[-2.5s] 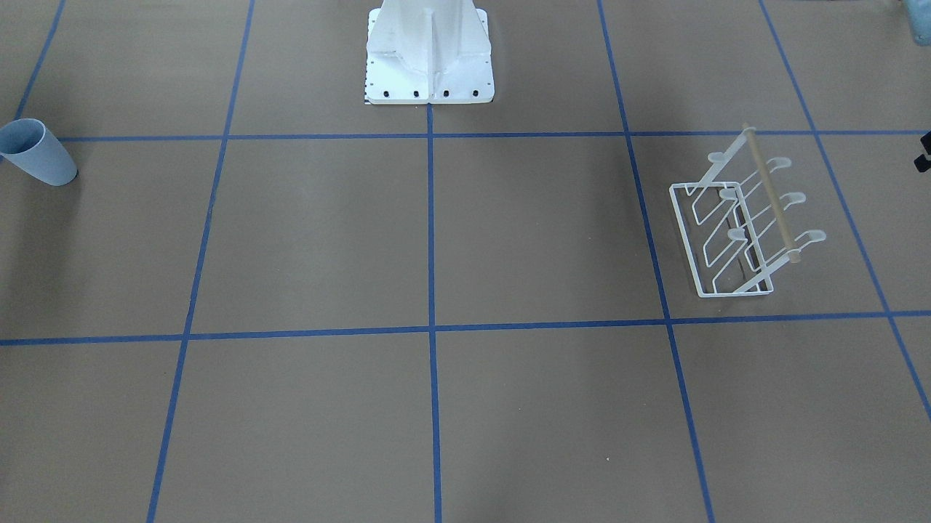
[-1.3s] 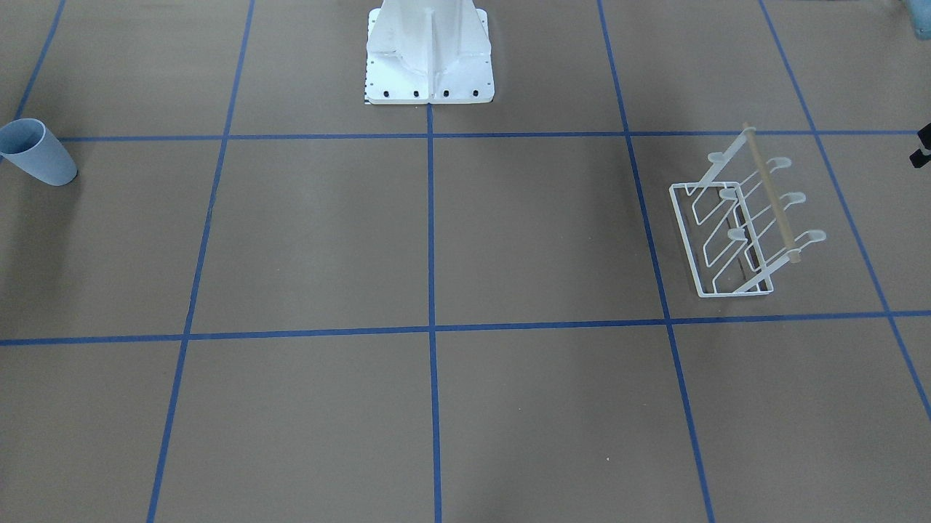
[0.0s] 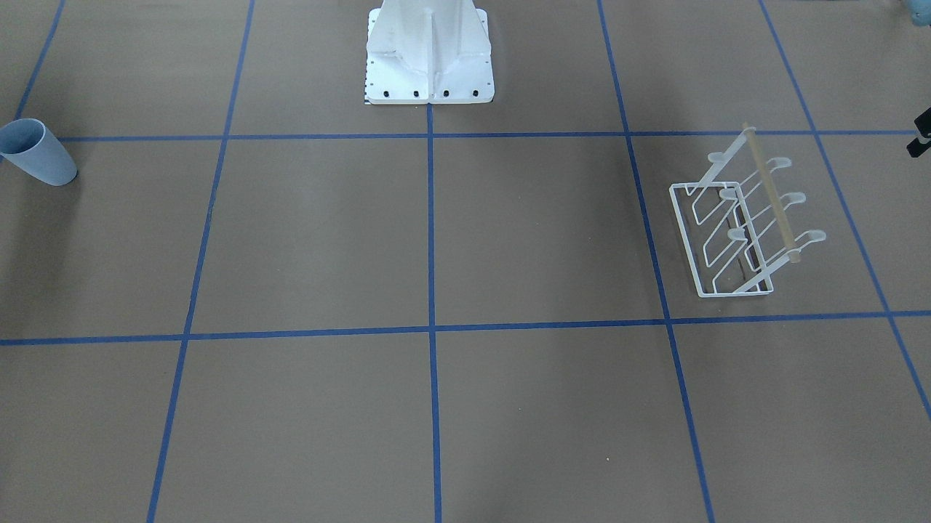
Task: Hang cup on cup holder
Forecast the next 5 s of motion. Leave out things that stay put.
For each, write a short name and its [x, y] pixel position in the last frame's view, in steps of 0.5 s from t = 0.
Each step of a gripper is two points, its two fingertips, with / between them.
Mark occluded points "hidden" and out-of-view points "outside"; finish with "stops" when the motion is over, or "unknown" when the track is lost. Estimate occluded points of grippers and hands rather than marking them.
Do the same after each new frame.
light blue cup: [38, 151] [38, 151] [38, 151] [38, 151] [38, 151] [38, 151] [38, 151] [39, 149] [41, 146] [46, 143] [98, 155]
robot's left gripper: outside/[913, 154] outside/[909, 153] outside/[907, 153] outside/[907, 153] outside/[907, 155] outside/[907, 155] outside/[907, 156] outside/[907, 156] outside/[907, 155] outside/[906, 159] [920, 176]/[870, 170]
robot's right gripper: outside outside outside [2, 129]/outside [18, 128]/outside [27, 132]/outside [32, 134]/outside [27, 140]/[6, 144] [15, 141]/[12, 142] [20, 137]/[18, 138] [62, 157]/[60, 158]

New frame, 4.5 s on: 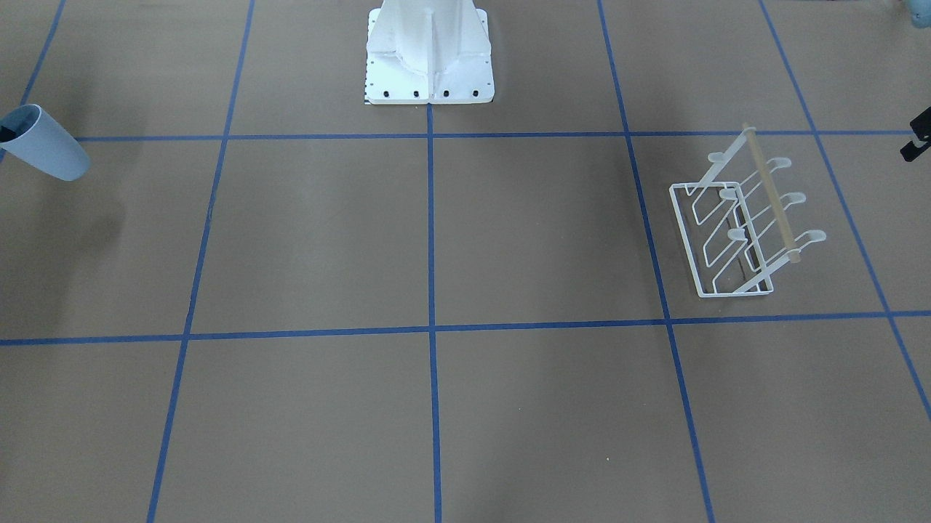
light blue cup: [42, 142] [94, 154] [147, 164] [219, 140] [259, 149] [296, 161] [334, 148] [374, 100] [414, 52] [419, 39] [421, 29]
robot's left gripper: outside/[906, 157] [926, 175]/[875, 169] [823, 186]/[774, 179] [700, 175]/[650, 163] [645, 191]/[603, 171] [595, 193]/[557, 171] [580, 184]/[542, 161] [548, 158]/[517, 134] [500, 115]/[491, 87] [485, 82]/[483, 54] [470, 61]/[467, 35]
robot's right gripper: [18, 137]/[16, 138] [58, 156]/[55, 157] [126, 156]/[124, 157] [194, 133]/[192, 134] [218, 137]/[216, 139] [245, 156]/[243, 158] [321, 145]/[320, 145] [368, 87]/[367, 88] [390, 43]/[389, 44] [393, 29]/[393, 30] [392, 24]/[392, 26]

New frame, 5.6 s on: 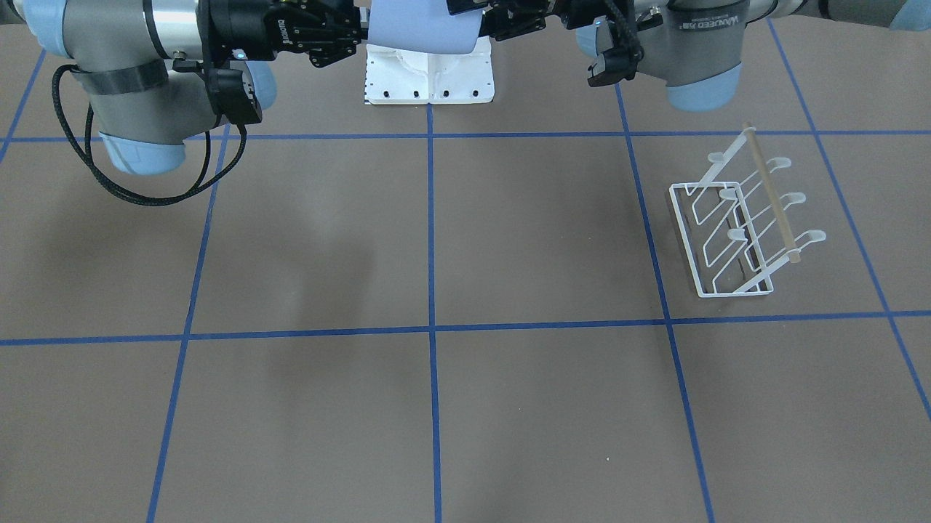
light blue cup: [423, 17] [423, 8] [423, 0] [424, 0] [425, 0] [425, 0] [426, 0] [460, 5] [500, 10] [594, 82] [694, 168]
robot's left gripper: [455, 32]/[449, 4] [453, 18]/outside [449, 6]/outside outside outside outside outside outside [505, 8]/outside [589, 86]/[602, 54] [704, 174]/[696, 153]
robot's right gripper: [397, 23]/[397, 25] [397, 5]/[397, 7] outside outside outside outside outside/[401, 3] outside/[381, 22] [309, 2]/[325, 58] [205, 133]/[210, 186] [88, 219]/[70, 260]

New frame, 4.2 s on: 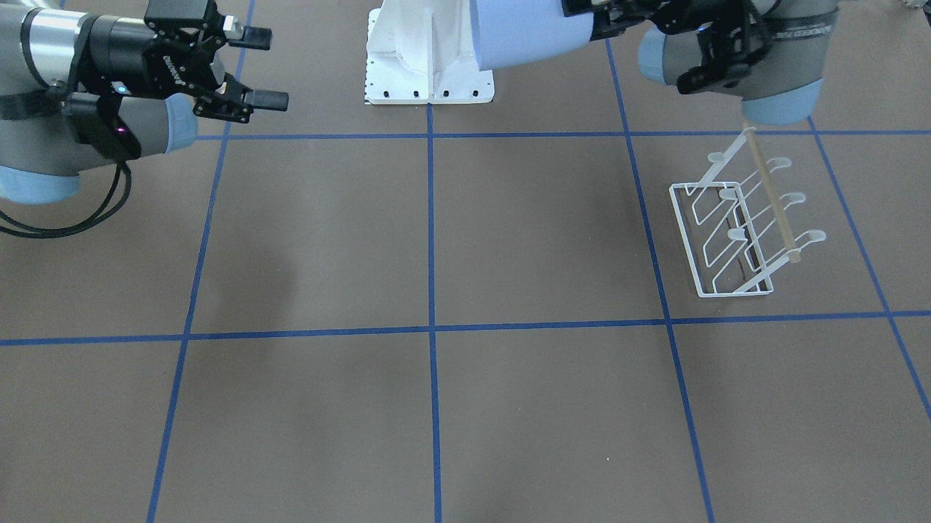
light blue cup: [531, 28] [631, 114] [731, 200] [775, 216] [802, 211] [815, 209] [789, 213] [763, 217] [752, 222] [742, 227] [737, 232]
robot's left gripper: [540, 31]/[561, 6] [619, 121]/[624, 91] [756, 196]/[740, 179] [837, 234]/[800, 224] [857, 204]/[808, 200] [856, 193]/[804, 193] [822, 195]/[773, 195] [796, 206]/[748, 205] [791, 213]/[743, 212] [774, 218]/[728, 217] [769, 227]/[724, 226]
robot's right gripper: [274, 40]/[290, 97] [163, 173]/[159, 223] [35, 239]/[9, 277] outside outside outside outside outside stops

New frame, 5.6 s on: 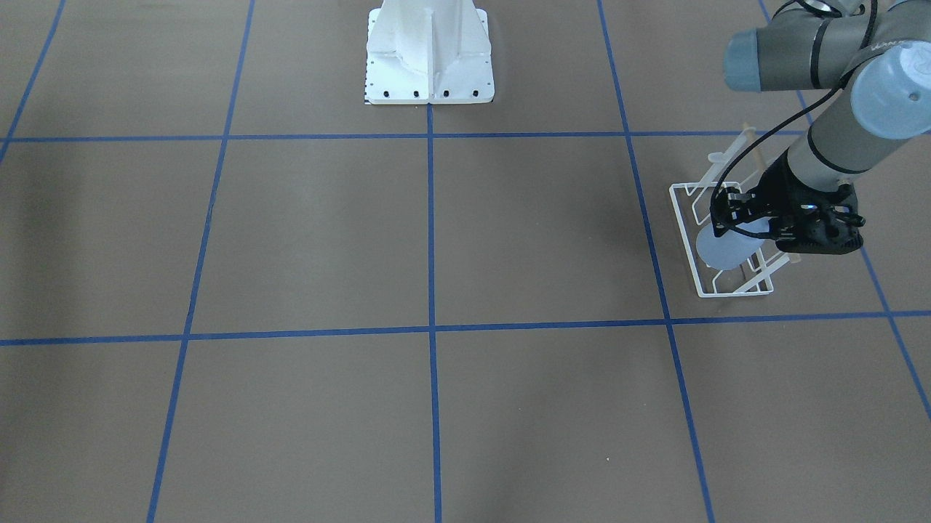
robot's left gripper: [761, 233]/[718, 231] [766, 237]/[712, 234] [779, 233]/[720, 227] [893, 242]/[825, 231] outside outside outside outside outside outside outside

